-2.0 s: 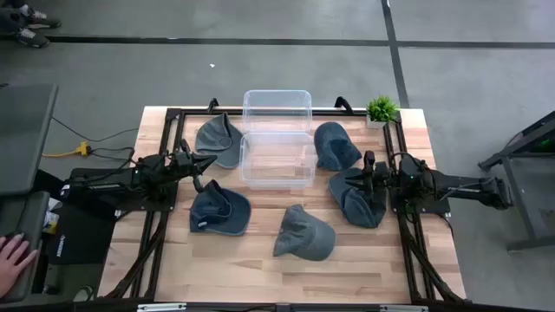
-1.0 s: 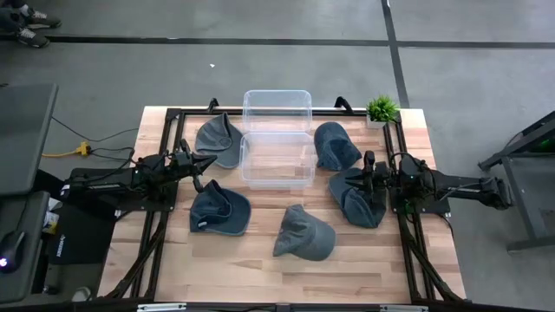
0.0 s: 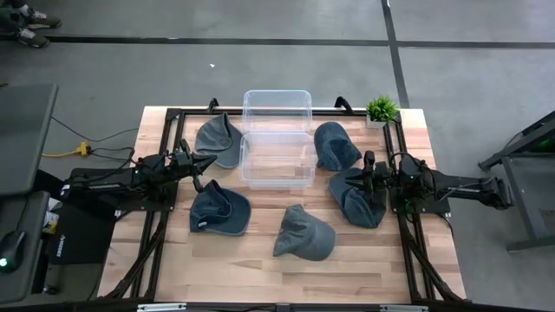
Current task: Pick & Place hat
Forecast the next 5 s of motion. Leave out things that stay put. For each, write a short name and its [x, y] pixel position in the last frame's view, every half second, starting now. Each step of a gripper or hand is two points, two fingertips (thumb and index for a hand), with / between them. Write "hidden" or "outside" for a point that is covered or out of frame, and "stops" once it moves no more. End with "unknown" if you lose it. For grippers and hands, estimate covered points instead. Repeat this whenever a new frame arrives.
robot's left gripper: [217, 158]/[217, 158] [217, 158]/[217, 158] [217, 158]/[217, 158] [218, 161]/[218, 161] [216, 155]/[216, 155] [210, 144]/[212, 146] [195, 128]/[201, 130] [190, 115]/[200, 117] [189, 102]/[202, 103] [200, 102]/[210, 101] [213, 97]/[222, 98]

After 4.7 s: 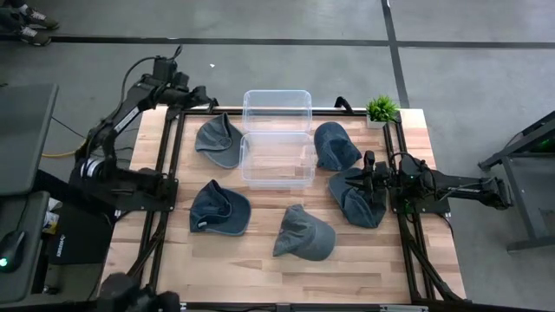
grey baseball cap: [219, 141] [219, 141] [219, 141] [219, 141] [219, 141] [218, 143] [218, 144] [217, 133] [216, 123] [233, 109] [255, 95]
robot's left gripper: [203, 104]/[212, 101] [215, 88]/[223, 94] [207, 97]/[217, 94] [213, 107]/[224, 104] [220, 118]/[231, 115] [223, 120]/[233, 117] [228, 122]/[228, 121] [226, 118]/[227, 118] [221, 107]/[221, 107] [221, 72]/[221, 72] [253, 74]/[253, 75]

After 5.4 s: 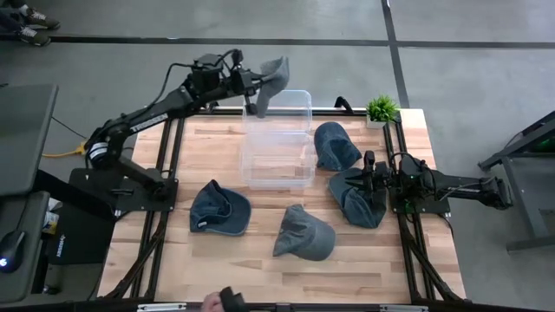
grey baseball cap: [272, 84] [285, 84] [292, 88] [293, 91] [294, 94] [295, 99] [296, 100] [293, 106] [289, 110] stops
human hand: [221, 301]/[217, 294] [243, 294]/[237, 284] [257, 290]/[249, 280] [258, 290]/[250, 280] [258, 292]/[250, 282] [259, 295]/[251, 285] [258, 293]/[245, 279] outside outside outside outside
robot's left gripper: [272, 77]/[272, 77] [287, 77]/[287, 77] [295, 85]/[295, 86] [296, 88]/[296, 89] [298, 91]/[299, 95] [300, 95]/[300, 99] [300, 94]/[300, 99] [296, 85]/[301, 101] [297, 77]/[306, 93] [278, 72]/[289, 88] [261, 91]/[271, 105]

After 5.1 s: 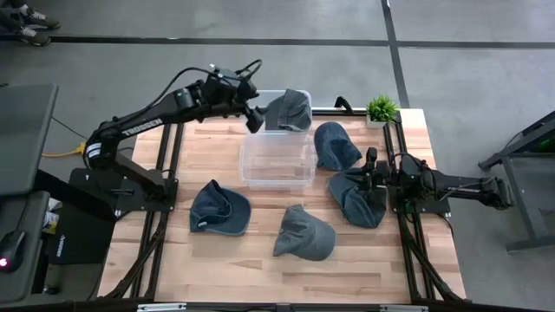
robot's left gripper: [259, 95]/[268, 109] [250, 119]/[261, 129] [249, 141]/[259, 154] [246, 155]/[255, 170] [239, 160]/[248, 175] [235, 163]/[244, 179] [224, 170]/[234, 186] stops
robot's right gripper: [344, 177]/[344, 174] [345, 177]/[344, 175] [346, 177]/[345, 175] [352, 169]/[352, 166] [350, 189]/[350, 187] [348, 229]/[349, 228] [340, 244]/[340, 244] [340, 255]/[343, 254] [331, 247]/[338, 245] [326, 241]/[334, 240] [323, 241]/[330, 240]

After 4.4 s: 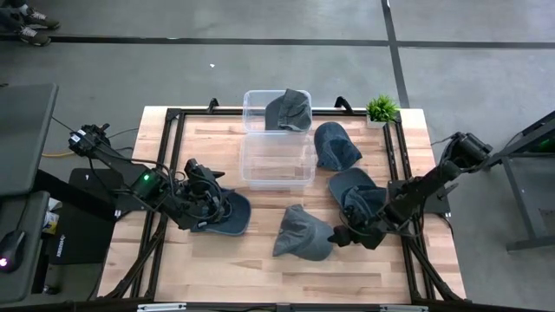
grey baseball cap: [304, 234] [301, 234] [299, 234] [292, 230] [287, 228] [282, 230] [281, 220] [283, 201] [286, 190] [285, 181] [287, 174]
robot's left gripper: [225, 174]/[234, 190] [225, 174]/[235, 190] [225, 174]/[235, 190] [225, 175]/[235, 190] [225, 175]/[235, 190] [226, 176]/[236, 191] [229, 177]/[239, 192] [223, 166]/[233, 180] [243, 167]/[248, 182] [252, 161]/[254, 175] [260, 162]/[260, 174]
robot's right gripper: [327, 241]/[335, 240] [322, 239]/[329, 238] [326, 249]/[334, 249] [306, 248]/[314, 247] [303, 242]/[306, 241] [299, 244]/[299, 244] [290, 252]/[290, 252] [303, 225]/[303, 225] [309, 210]/[309, 210] [309, 203]/[309, 203] [307, 196]/[307, 196]

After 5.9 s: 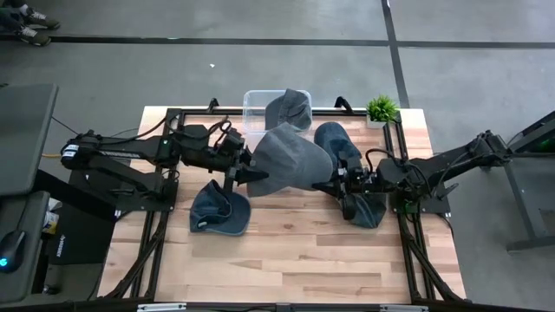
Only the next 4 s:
grey baseball cap: [290, 160] [289, 159] [288, 166] [280, 170] [271, 159] [269, 138] [268, 127] [268, 122] [267, 118]
robot's left gripper: [270, 167]/[269, 176] [270, 169]/[270, 170] [270, 169]/[270, 169] [270, 168]/[270, 168] [269, 143]/[269, 143] [267, 124]/[267, 124] [264, 105]/[264, 105] stops
robot's right gripper: [312, 184]/[312, 184] [311, 183]/[311, 183] [311, 182]/[311, 178] [321, 188]/[323, 178] [323, 179]/[324, 168] [302, 171]/[306, 158] [285, 165]/[291, 154] [272, 142]/[278, 133] [269, 144]/[274, 135]

